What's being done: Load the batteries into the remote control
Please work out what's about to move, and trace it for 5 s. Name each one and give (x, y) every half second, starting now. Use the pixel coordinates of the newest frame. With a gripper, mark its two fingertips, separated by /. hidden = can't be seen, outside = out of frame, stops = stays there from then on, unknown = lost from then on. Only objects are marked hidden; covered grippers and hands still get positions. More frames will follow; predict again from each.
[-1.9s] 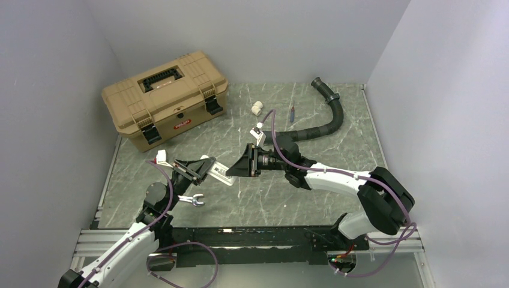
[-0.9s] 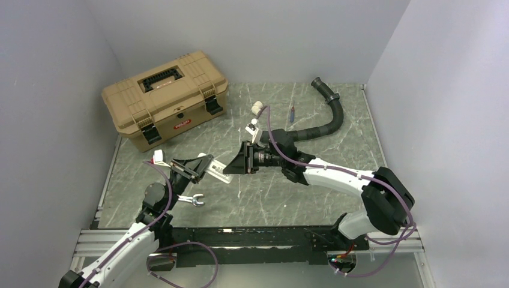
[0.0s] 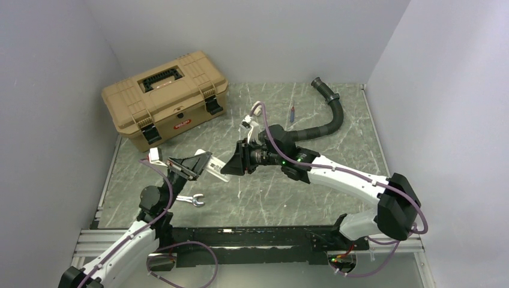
white remote control: (213, 165) (216, 169) (218, 171) (219, 172) (220, 175) (222, 178) stops
robot's left gripper: (210, 153)/(210, 152) (215, 156)/(214, 156) (216, 157)/(216, 158) (216, 157)/(216, 157) (218, 161)/(217, 162) (221, 163)/(220, 164) (223, 165)/(223, 166) stops
robot's right gripper: (222, 171)/(226, 169) (222, 176)/(229, 170) (224, 177)/(227, 174) (223, 177)/(232, 170) (226, 175)/(234, 165) (228, 177)/(234, 166) (227, 182)/(233, 171) (226, 186)/(230, 177) (226, 187)/(227, 183) stops

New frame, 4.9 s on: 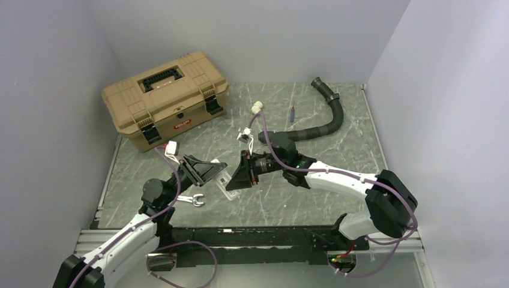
white remote control: (225, 180) (228, 170) (243, 158) (254, 152) hidden hidden hidden hidden hidden hidden hidden
robot's left gripper: (226, 163)/(225, 163) (222, 164)/(223, 161) (212, 163)/(217, 159) (211, 165)/(218, 161) (209, 164)/(217, 161) (204, 166)/(215, 161) (201, 168)/(212, 163) (201, 168)/(212, 163) (200, 168)/(211, 164) (200, 170)/(211, 165) (190, 166)/(204, 161)
robot's right gripper: (226, 188)/(226, 185) (229, 177)/(231, 176) (246, 159)/(248, 158) (252, 160)/(255, 158) (259, 159)/(263, 155) (261, 182)/(266, 179) (265, 187)/(269, 184) (264, 189)/(271, 183) (260, 190)/(272, 181) (253, 194)/(267, 182) (249, 166)/(269, 161)

